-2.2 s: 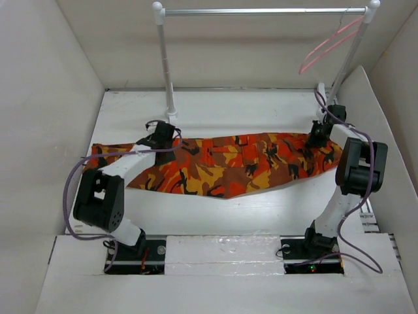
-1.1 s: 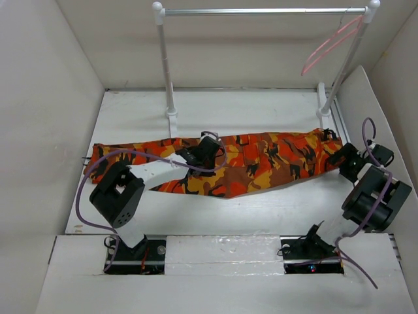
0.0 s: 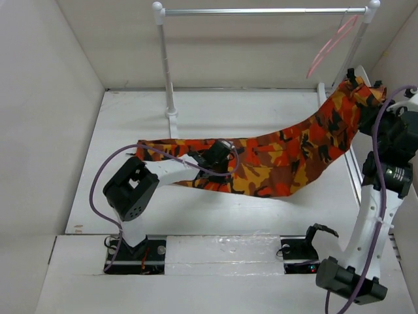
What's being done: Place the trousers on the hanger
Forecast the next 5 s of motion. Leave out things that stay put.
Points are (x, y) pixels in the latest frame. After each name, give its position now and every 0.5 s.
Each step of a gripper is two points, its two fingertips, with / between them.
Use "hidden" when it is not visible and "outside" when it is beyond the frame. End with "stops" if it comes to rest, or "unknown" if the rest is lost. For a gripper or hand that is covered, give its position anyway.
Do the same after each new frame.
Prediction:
orange camouflage trousers: (269, 153) (243, 160) (220, 158) (202, 163) stops
pink hanger: (334, 45) (334, 45) (334, 45) (334, 46) (333, 46) (333, 46) (333, 46) (333, 46) (331, 47) (330, 49) (323, 58)
robot's left gripper: (224, 182)/(226, 182) (199, 145)/(201, 145) (141, 117)/(143, 116) (136, 120)/(140, 118) (150, 169)/(154, 167) (143, 167)/(146, 165) (214, 149)/(216, 149) (232, 173)/(233, 174) (233, 168)/(235, 169) (242, 150)/(246, 151) (255, 102)/(267, 104)
robot's right gripper: (364, 107)/(365, 107) (268, 95)/(268, 95) (186, 102)/(187, 102) (170, 164)/(179, 157) (245, 164)/(245, 164) (261, 175)/(262, 175) (260, 86)/(260, 86) (333, 52)/(356, 51) (323, 62)/(332, 62) (334, 63)/(334, 63) (332, 78)/(333, 78)

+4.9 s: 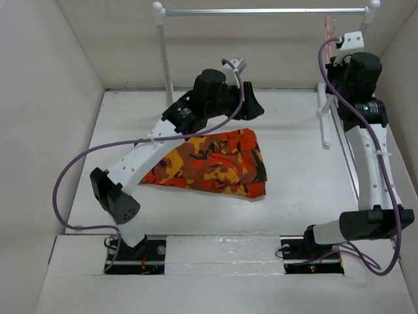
orange camouflage trousers: (202, 163) (202, 163) (202, 163) (202, 163) (202, 163) (202, 163) (202, 163) (202, 163) (205, 164) (210, 166) (216, 168)
pink hanger: (329, 52) (286, 96) (270, 117) (270, 116) (268, 142) (264, 153) (263, 162) stops
robot's left gripper: (252, 109)/(264, 111) (265, 101)/(278, 101) (267, 114)/(277, 113) (268, 121)/(272, 121) (260, 145)/(262, 145) (258, 160)/(260, 160) (258, 167)/(260, 166) stops
robot's right gripper: (334, 74)/(335, 74) (298, 114)/(299, 114) (276, 127)/(277, 127) (268, 137)/(277, 133) (277, 147)/(291, 141) (275, 149)/(275, 149) (267, 156)/(271, 155) (260, 163)/(266, 161) (259, 167)/(263, 166) (260, 171)/(260, 170) (275, 162)/(275, 162)

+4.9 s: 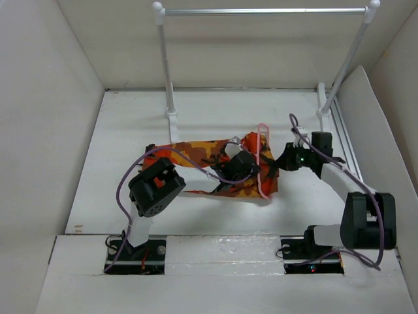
orange camouflage trousers: (214, 167) (232, 170) (233, 170) (231, 170) (238, 166) (242, 163) (241, 166) (240, 169) (240, 170) (240, 170) (226, 159)
pink hanger: (263, 162) (249, 163) (248, 162) (244, 162) (236, 164) (233, 165) (235, 162) (238, 155) (240, 152) (241, 153) (235, 139)
robot's left gripper: (257, 168)/(259, 167) (244, 169)/(245, 168) (243, 168)/(245, 168) (238, 169)/(240, 169) (228, 171)/(230, 171) (227, 171)/(229, 171) (230, 168)/(232, 168) (235, 151)/(237, 151) (236, 151)/(239, 150) (238, 152)/(240, 151) (235, 148)/(237, 147)
robot's right gripper: (273, 164)/(273, 164) (290, 165)/(294, 166) (280, 153)/(294, 153) (282, 166)/(282, 166) (293, 162)/(294, 162) (291, 156)/(292, 156) (285, 148)/(297, 150) (253, 158)/(262, 152) (228, 175)/(235, 169) (225, 175)/(230, 172) (231, 175)/(232, 175)

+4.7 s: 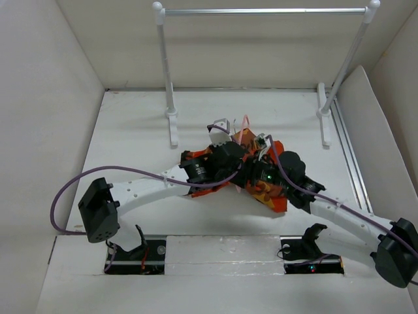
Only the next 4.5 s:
orange camouflage trousers: (240, 170) (219, 153) (227, 144) (244, 150) (261, 147) (300, 99) (322, 89) (323, 85) (315, 81) (312, 81)
pink hanger: (242, 153) (232, 132) (240, 126) (242, 113) (252, 102) (305, 48) (329, 41) (337, 45) (334, 48) (332, 48)
robot's left gripper: (237, 152)/(240, 152) (235, 147)/(237, 147) (241, 121)/(253, 120) (207, 100)/(217, 96) (207, 114)/(217, 110) (210, 121)/(220, 119) (210, 135)/(219, 132) (209, 137)/(219, 135) (212, 146)/(225, 144) (214, 138)/(229, 137)
robot's right gripper: (224, 174)/(230, 171) (232, 175)/(233, 174) (235, 159)/(236, 158) (254, 123)/(255, 123) (273, 102)/(273, 102) (331, 49)/(331, 49) (353, 46)/(353, 46) (357, 49)/(357, 50) (338, 65)/(355, 70) (300, 118)/(319, 116)

